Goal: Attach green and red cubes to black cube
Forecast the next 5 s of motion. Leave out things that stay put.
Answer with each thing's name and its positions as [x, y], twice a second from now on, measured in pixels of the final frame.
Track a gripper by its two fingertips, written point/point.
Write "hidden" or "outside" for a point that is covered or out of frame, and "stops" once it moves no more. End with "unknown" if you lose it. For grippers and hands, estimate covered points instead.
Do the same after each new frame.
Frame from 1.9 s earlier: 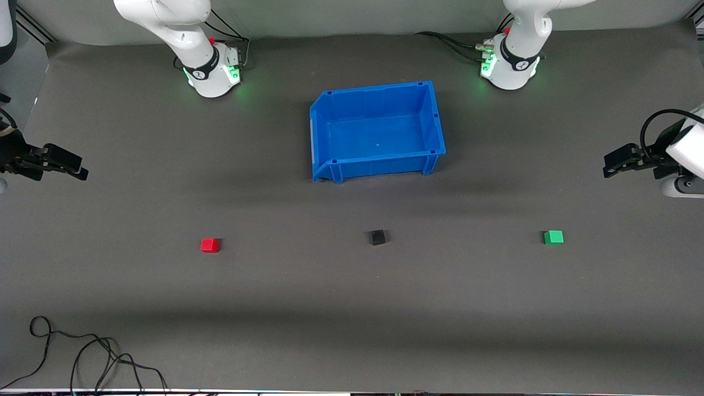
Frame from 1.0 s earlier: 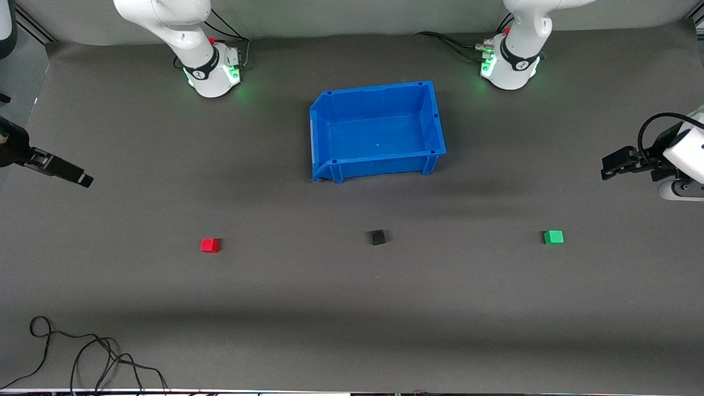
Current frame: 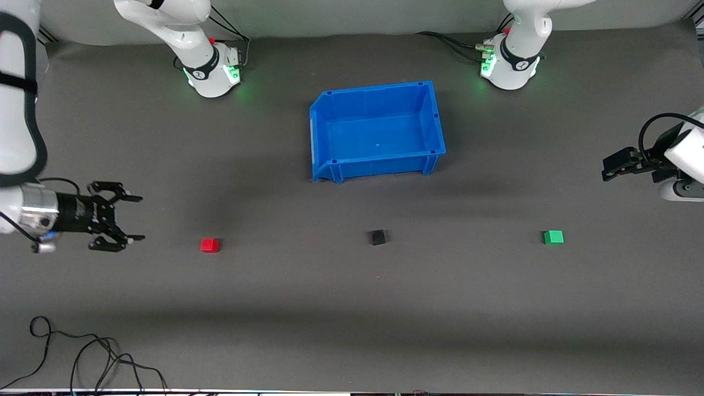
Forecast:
red cube: [210, 245] [210, 245] [210, 245] [210, 245] [210, 245] [210, 245] [210, 245] [209, 244] [209, 244] [217, 247] [258, 244]
green cube: [553, 236] [553, 236] [553, 236] [553, 236] [553, 236] [553, 236] [553, 236] [553, 236] [556, 243] [532, 251] [494, 251]
robot's left gripper: [606, 177]/[652, 178] [608, 178]/[654, 179] [609, 178]/[656, 179] [607, 180]/[653, 180] [601, 203]/[641, 196] [571, 225]/[600, 210] [572, 240]/[581, 213] [567, 251]/[566, 225] [559, 249]/[558, 238] [542, 259]/[542, 247] [491, 257]/[490, 245]
robot's right gripper: [141, 201]/[143, 236] [182, 221]/[181, 253] [201, 229]/[200, 258] [205, 230]/[204, 258] [207, 230]/[207, 259] [209, 232]/[208, 258] [210, 236]/[210, 254] [211, 239]/[211, 251] [211, 240]/[210, 252] [213, 242]/[212, 254] [258, 240]/[257, 254]

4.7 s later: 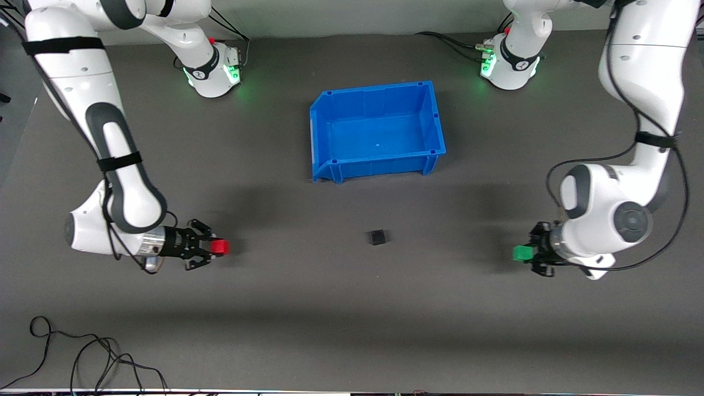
red cube: [220, 248] [275, 242] [329, 236] [351, 233] [360, 237] [362, 240] [368, 239] stops
green cube: [523, 253] [482, 250] [441, 247] [411, 239] [395, 236] stops
robot's left gripper: [527, 261]/[526, 249] [474, 255]/[473, 243] [441, 253]/[439, 241] [411, 243]/[409, 232] [400, 243]/[397, 232] [395, 243]/[393, 232] [398, 247]/[394, 230] [408, 261]/[404, 230] [462, 256]/[469, 221] [515, 240]/[538, 213] [565, 211]/[604, 201]
robot's right gripper: [222, 242]/[221, 254] [278, 241]/[277, 254] [334, 233]/[336, 246] [356, 227]/[359, 238] [358, 234]/[361, 246] [360, 238]/[363, 250] [368, 235]/[370, 247] [362, 232]/[365, 260] [300, 225]/[310, 256] [196, 195]/[214, 226] [119, 166]/[146, 192]

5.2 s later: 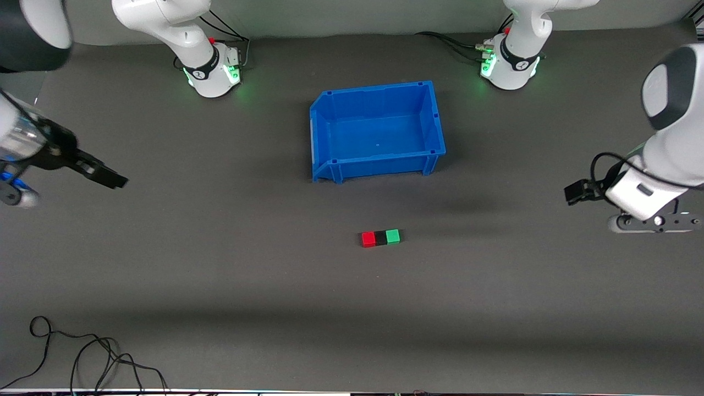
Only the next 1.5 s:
robot's left gripper: [572, 201]/[616, 200] [599, 183]/[646, 185] [609, 170]/[659, 174] [607, 172]/[657, 176]
robot's right gripper: [92, 161]/[123, 183] [46, 172]/[86, 178] [43, 182]/[85, 183] [47, 180]/[88, 180]

